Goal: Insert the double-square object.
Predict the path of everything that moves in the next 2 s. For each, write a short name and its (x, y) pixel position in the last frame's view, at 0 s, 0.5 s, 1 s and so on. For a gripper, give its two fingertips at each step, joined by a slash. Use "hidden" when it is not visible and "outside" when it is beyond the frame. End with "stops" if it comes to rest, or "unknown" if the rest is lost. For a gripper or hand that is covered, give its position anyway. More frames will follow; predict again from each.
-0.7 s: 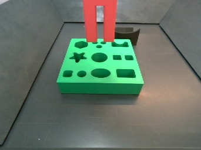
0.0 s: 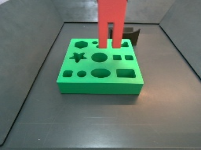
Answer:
red double-square peg: (111, 17) (118, 24) (126, 30) (129, 32) (130, 32)
gripper: outside (127, 12)/(112, 12) (135, 19)/(121, 19) (138, 20)/(124, 20) (139, 20)/(125, 20)

